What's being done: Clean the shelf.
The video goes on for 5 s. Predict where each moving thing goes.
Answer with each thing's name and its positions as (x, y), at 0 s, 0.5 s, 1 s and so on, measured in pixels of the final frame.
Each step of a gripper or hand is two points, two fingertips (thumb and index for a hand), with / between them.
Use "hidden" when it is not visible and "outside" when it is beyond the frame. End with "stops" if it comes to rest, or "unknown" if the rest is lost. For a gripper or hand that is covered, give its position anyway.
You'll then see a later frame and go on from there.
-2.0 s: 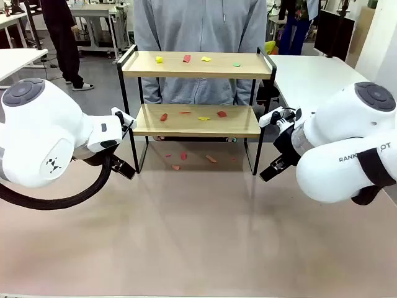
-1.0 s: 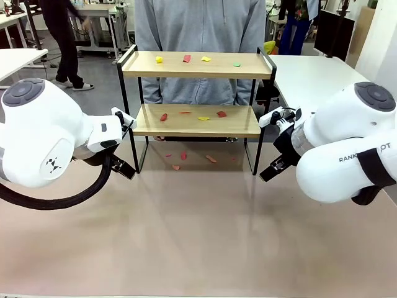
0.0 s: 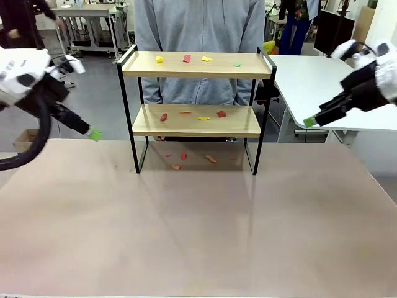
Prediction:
robot's left gripper: (103, 139)/(90, 129) (85, 143)/(83, 131) (87, 143)/(85, 131) (86, 140)/(83, 129) (74, 124)/(75, 111) (69, 122)/(71, 108) (71, 122)/(72, 108) (66, 113)/(67, 98) (64, 110)/(65, 95) stops
robot's right gripper: (317, 111)/(301, 123) (338, 122)/(331, 137) (336, 126)/(330, 140) (338, 125)/(332, 139) (344, 106)/(344, 119) (346, 112)/(351, 123) (348, 113)/(353, 124) (351, 104)/(357, 116) (354, 98)/(360, 109) stops

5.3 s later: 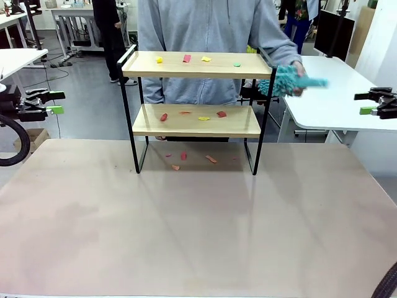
teal microfiber duster: (287, 81) (290, 88) (292, 90) (290, 87) (289, 87) (288, 87) (288, 87) (288, 88) (287, 89) stops
human hand on the right: (301, 76)/(297, 94) (303, 87)/(299, 104) (304, 92)/(299, 109) (302, 89)/(297, 106) (301, 88)/(296, 105) (301, 88)/(296, 105) (300, 88)/(295, 105) (299, 89)/(294, 106) (299, 91)/(294, 108) (299, 93)/(294, 109) (300, 94)/(295, 110)
robot's right gripper: (354, 98)/(360, 110) (354, 98)/(360, 110) (354, 98)/(360, 110) (371, 80)/(374, 90) (391, 54)/(380, 63) (344, 69)/(326, 74) (347, 70)/(328, 74) (338, 74)/(319, 80) (326, 90)/(305, 97) (322, 102)/(301, 109) (311, 109)/(306, 111)

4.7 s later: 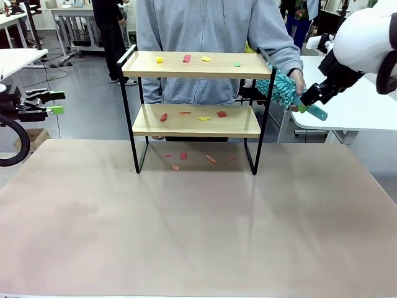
teal microfiber duster: (287, 91) (288, 91) (285, 95) (285, 96) (290, 95) (299, 93) (314, 97) (351, 129) (357, 165) (340, 186) (340, 186)
human hand on the right: (300, 94)/(294, 110) (301, 94)/(295, 110) (296, 97)/(292, 113) (279, 115)/(280, 124) outside outside outside outside outside outside outside
robot's right gripper: (316, 107)/(302, 111) (314, 108)/(303, 111) (313, 111)/(310, 112) (313, 111)/(310, 112) (313, 112)/(310, 113) (313, 112)/(310, 113) (345, 107)/(342, 108) outside outside outside outside

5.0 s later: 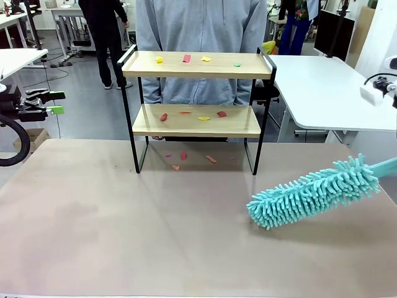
teal microfiber duster: (340, 186) (340, 186) (340, 186) (340, 186) (340, 186) (340, 186) (313, 176) (252, 169) (226, 178) (221, 177) (205, 174)
human hand on the left: (163, 137)/(159, 140) (167, 134)/(164, 137) (197, 124)/(192, 132) (210, 136)/(208, 148) (210, 136)/(208, 148) (210, 136)/(208, 148) (210, 136)/(208, 148) outside outside (163, 137)/(159, 138) outside
robot's right gripper: outside outside outside outside outside outside (379, 162)/(381, 165) (299, 173)/(297, 176) (275, 183)/(272, 185) (271, 183)/(269, 185) (220, 189)/(216, 190)

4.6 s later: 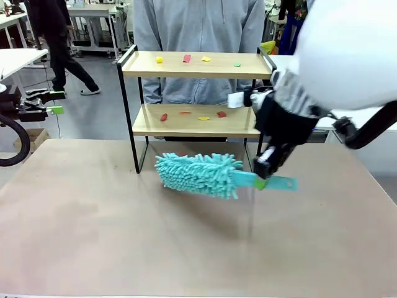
teal microfiber duster: (220, 177) (202, 173) (184, 170) (171, 169) (162, 168) (156, 167) (153, 166) (154, 169) (186, 166) (219, 164) (230, 164)
robot's right gripper: (261, 185)/(258, 187) (214, 189)/(210, 191) (200, 191)/(196, 192) (191, 193)/(186, 194) (171, 186)/(167, 186) (154, 186)/(150, 186) (148, 187)/(144, 187) (149, 190)/(145, 189) (174, 186)/(170, 185) (216, 184)/(212, 183) (248, 185)/(244, 185)

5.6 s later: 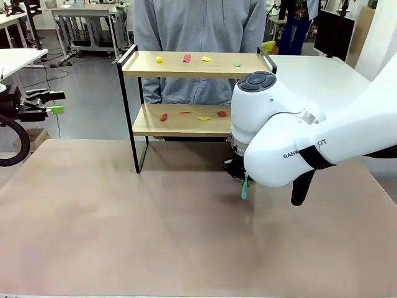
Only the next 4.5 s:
teal microfiber duster: (243, 164) (237, 160) (228, 163) (259, 171) (289, 179) (320, 188) (330, 192) (339, 196) stops
robot's right gripper: (247, 185)/(243, 184) (246, 177)/(242, 177) (248, 182)/(244, 182) (264, 184)/(260, 185) (313, 192)/(311, 194) (379, 196)/(378, 198) outside outside stops

